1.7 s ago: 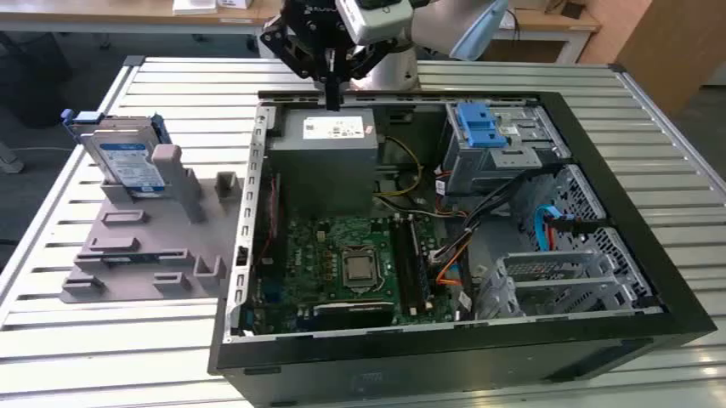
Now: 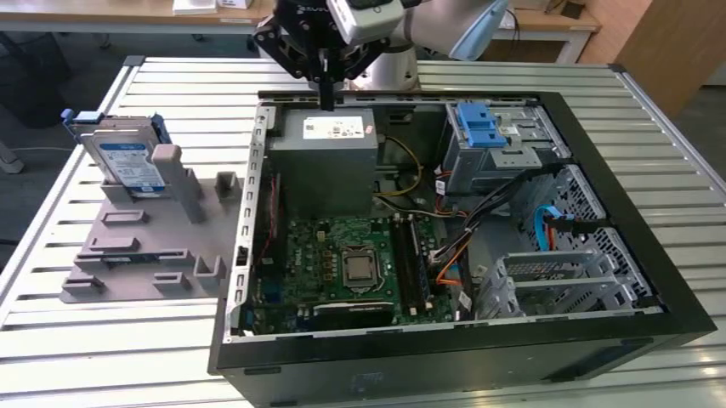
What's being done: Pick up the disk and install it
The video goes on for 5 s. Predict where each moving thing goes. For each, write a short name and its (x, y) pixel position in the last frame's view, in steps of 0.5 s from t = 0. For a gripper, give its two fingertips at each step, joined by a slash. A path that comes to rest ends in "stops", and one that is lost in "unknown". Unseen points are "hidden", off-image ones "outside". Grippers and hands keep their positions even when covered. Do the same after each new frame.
robot gripper: (323, 109)/(331, 109) (321, 109)/(329, 109) (319, 110)/(327, 110) (318, 110)/(326, 110) (317, 110)/(325, 110) (314, 110)/(322, 110) (310, 110)/(318, 110) stops

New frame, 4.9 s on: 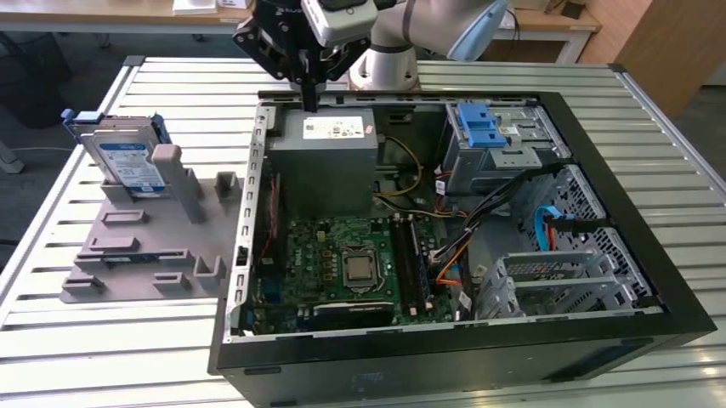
robot gripper: (306, 110)/(314, 110) (303, 111)/(311, 111) (301, 111)/(309, 111) (298, 111)/(306, 111) (297, 111)/(305, 111) (295, 111)/(303, 111) (293, 112)/(301, 112) stops

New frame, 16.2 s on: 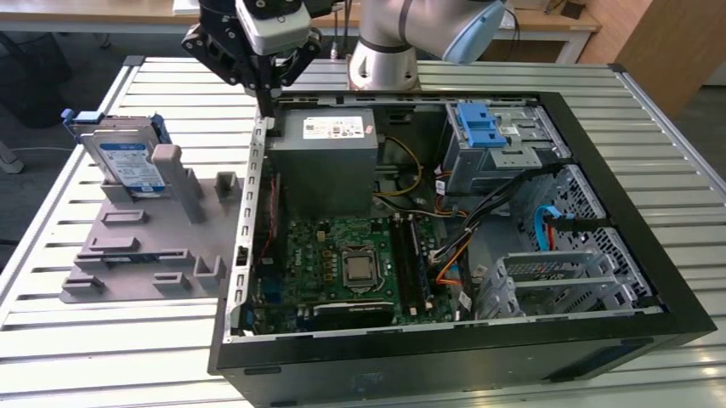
robot gripper: (263, 116)/(271, 116) (262, 116)/(270, 116) (260, 117)/(268, 117) (257, 117)/(265, 117) (253, 117)/(261, 117) (251, 117)/(259, 117) (250, 117)/(258, 117) (250, 117)/(258, 117) (247, 117)/(255, 117) stops

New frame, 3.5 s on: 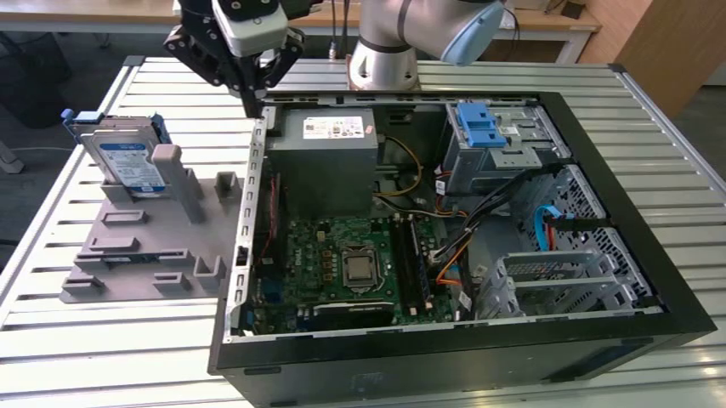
robot gripper: (250, 117)/(258, 117) (247, 117)/(255, 117) (245, 117)/(253, 117) (242, 118)/(250, 118) (239, 118)/(247, 118) (236, 118)/(244, 118) (233, 118)/(241, 118) (230, 118)/(238, 118) (227, 118)/(235, 118) stops

